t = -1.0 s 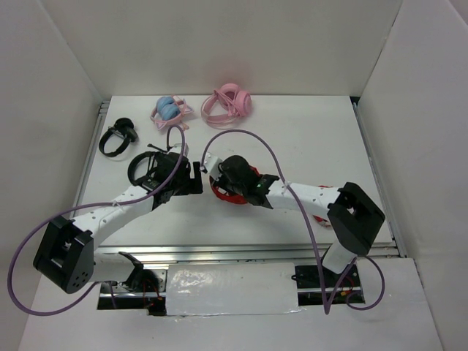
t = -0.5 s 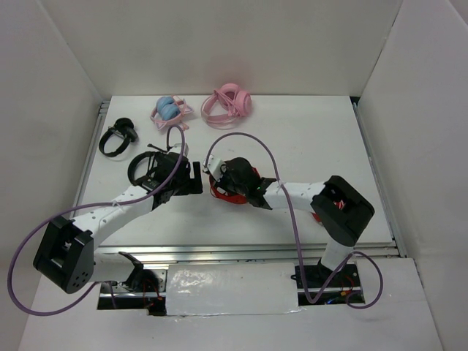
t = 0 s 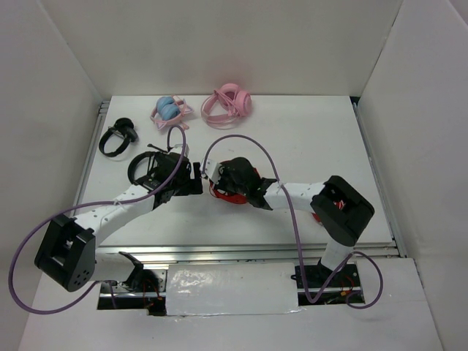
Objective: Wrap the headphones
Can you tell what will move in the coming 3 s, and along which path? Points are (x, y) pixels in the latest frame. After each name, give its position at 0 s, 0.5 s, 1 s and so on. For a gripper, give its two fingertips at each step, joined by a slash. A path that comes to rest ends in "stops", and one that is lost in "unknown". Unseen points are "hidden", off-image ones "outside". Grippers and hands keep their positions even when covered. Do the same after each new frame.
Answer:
robot's right gripper: (217, 177)/(217, 177) (216, 173)/(216, 173) (227, 175)/(227, 174) (234, 173)/(234, 173) (235, 173)/(237, 171) (232, 171)/(237, 166) (226, 159)/(247, 148)

